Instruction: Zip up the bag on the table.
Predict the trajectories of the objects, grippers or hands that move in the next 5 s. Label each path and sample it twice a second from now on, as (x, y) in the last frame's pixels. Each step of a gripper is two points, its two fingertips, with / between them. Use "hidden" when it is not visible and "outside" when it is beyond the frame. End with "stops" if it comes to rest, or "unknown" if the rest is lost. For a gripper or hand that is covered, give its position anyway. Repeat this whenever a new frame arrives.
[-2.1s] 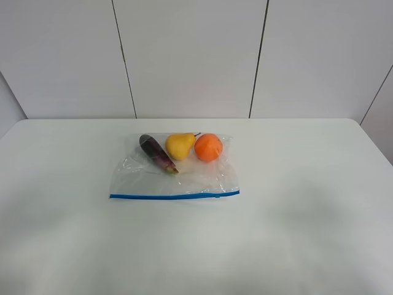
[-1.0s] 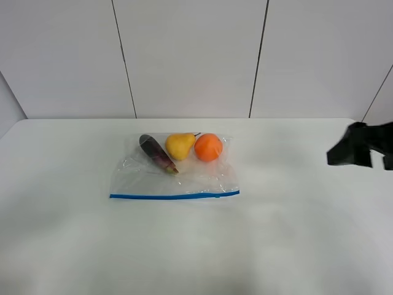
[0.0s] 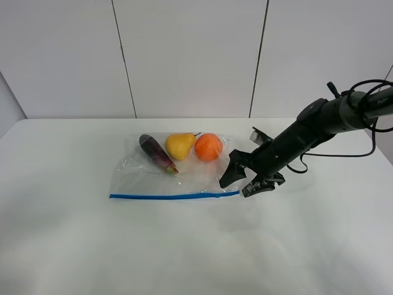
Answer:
clear zip bag with blue zipper: (175, 167) (175, 167) (175, 167) (175, 167) (174, 165) (171, 153) (168, 142) (166, 136) stops
purple eggplant: (157, 154) (157, 154) (157, 154) (157, 154) (157, 153) (157, 147) (158, 141) (159, 138) stops
yellow pear: (180, 146) (180, 146) (180, 146) (180, 146) (179, 145) (180, 142) (180, 139) stops
orange fruit: (208, 147) (208, 147) (208, 147) (208, 147) (208, 147) (206, 144) (205, 141) stops
right gripper: (221, 187)/(244, 196) (222, 189)/(241, 195) (224, 191)/(237, 194) (226, 194)/(233, 195) (227, 192)/(229, 194) (220, 173)/(223, 176) (214, 154)/(216, 157) (210, 146)/(213, 149) stops

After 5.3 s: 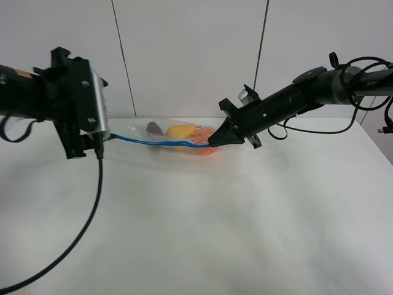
left gripper: (108, 84)/(117, 136) (161, 104)/(168, 152) (195, 120)/(199, 160) (199, 128)/(202, 157) (204, 136)/(206, 154) (204, 139)/(205, 149) (203, 141)/(204, 144) (184, 129)/(185, 133) (161, 119)/(162, 122) (132, 110)/(133, 114) (105, 104)/(109, 112)

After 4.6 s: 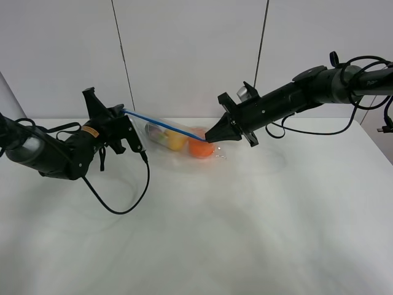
clear zip bag with blue zipper: (170, 135) (167, 136) (165, 138) (163, 138) (163, 138) (163, 139) stops
purple eggplant: (159, 135) (154, 137) (154, 138) stops
left gripper: (123, 108)/(125, 111) (98, 103)/(103, 113) (82, 90)/(107, 127) (75, 118)/(80, 129) (84, 121)/(86, 132) (79, 136)/(85, 145) (73, 133)/(78, 140) (47, 145)/(72, 149) (21, 157)/(66, 158) (7, 220)/(25, 220) outside
right gripper: (206, 139)/(208, 143) (208, 143)/(210, 146) (208, 144)/(211, 147) (208, 144)/(211, 147) (208, 144)/(211, 147) (208, 144)/(211, 147) (208, 144)/(211, 147) (209, 146)/(212, 149) stops

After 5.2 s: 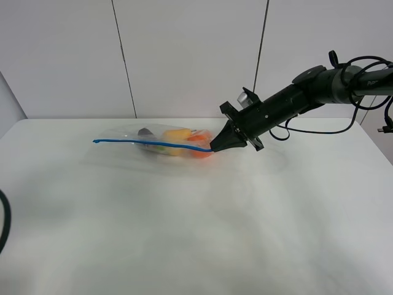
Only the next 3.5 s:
clear zip bag with blue zipper: (161, 141) (164, 148) (169, 156) (175, 166) stops
purple eggplant: (153, 141) (152, 145) (151, 150) (152, 156) stops
right gripper: (211, 149)/(213, 152) (207, 146)/(220, 155) (233, 140)/(257, 147) (283, 133)/(316, 132) (306, 136)/(344, 138) (333, 158)/(382, 162) (359, 220)/(392, 231) (388, 246)/(392, 260)

